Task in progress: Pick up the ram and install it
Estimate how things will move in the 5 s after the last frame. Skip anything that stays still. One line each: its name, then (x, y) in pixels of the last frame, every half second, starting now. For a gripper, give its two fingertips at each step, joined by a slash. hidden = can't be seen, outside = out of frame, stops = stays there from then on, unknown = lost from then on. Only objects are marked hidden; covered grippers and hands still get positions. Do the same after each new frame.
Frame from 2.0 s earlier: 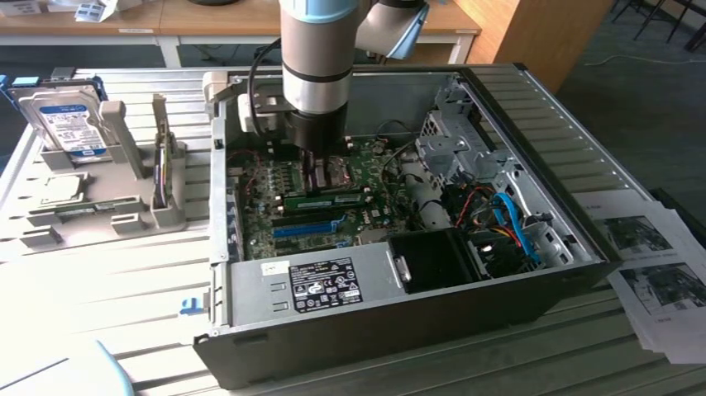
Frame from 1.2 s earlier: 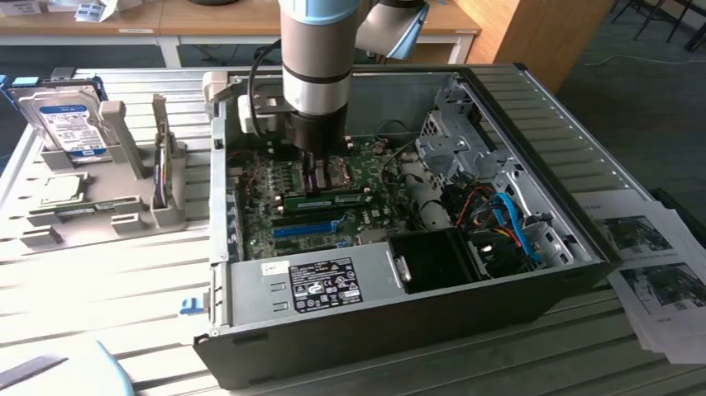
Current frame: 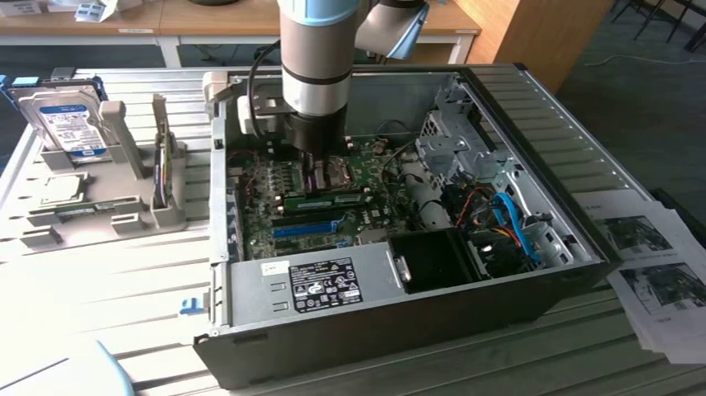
robot gripper: (309, 196)/(317, 195) (308, 196)/(316, 195) (308, 196)/(316, 195) (307, 195)/(315, 194) (307, 194)/(314, 193) (307, 193)/(314, 192) (305, 192)/(312, 191) (302, 192)/(309, 191) (299, 192)/(306, 191) (296, 192)/(303, 191) (293, 192)/(299, 191)

